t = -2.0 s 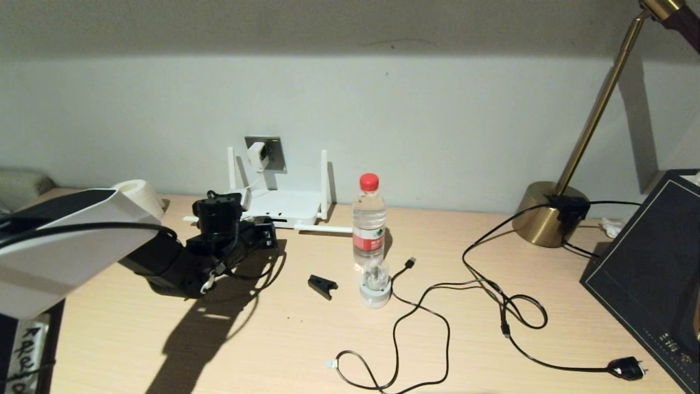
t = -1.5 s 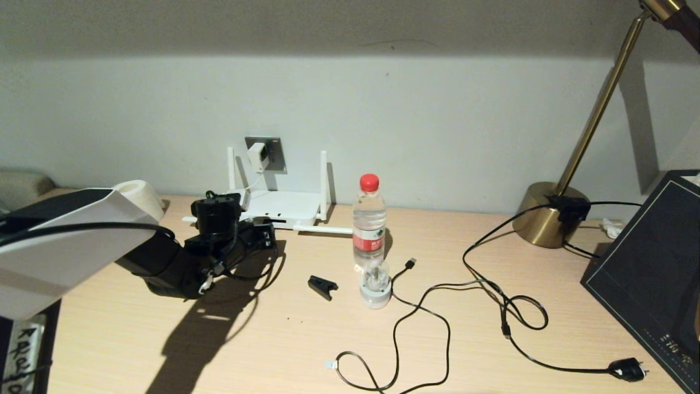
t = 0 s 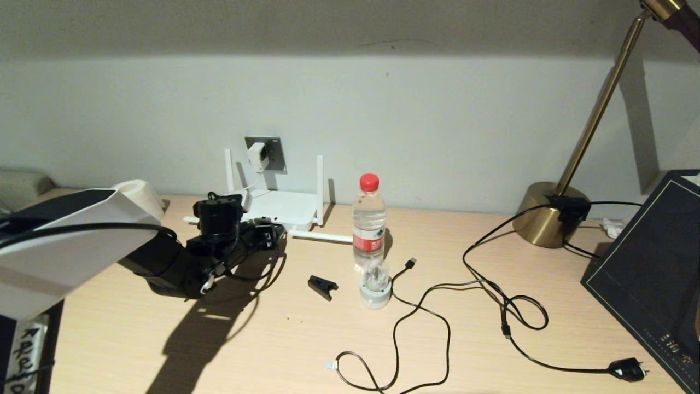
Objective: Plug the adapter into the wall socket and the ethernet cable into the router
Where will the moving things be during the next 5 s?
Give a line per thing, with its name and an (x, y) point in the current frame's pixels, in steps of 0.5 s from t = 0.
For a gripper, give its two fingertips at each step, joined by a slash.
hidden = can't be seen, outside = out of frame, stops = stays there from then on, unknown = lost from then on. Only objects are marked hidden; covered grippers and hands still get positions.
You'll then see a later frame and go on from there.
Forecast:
left gripper: (249, 222)/(282, 227) (251, 222)/(287, 227) (262, 220)/(287, 224) (211, 183)/(217, 188) (35, 114)/(42, 121) outside outside outside outside outside outside

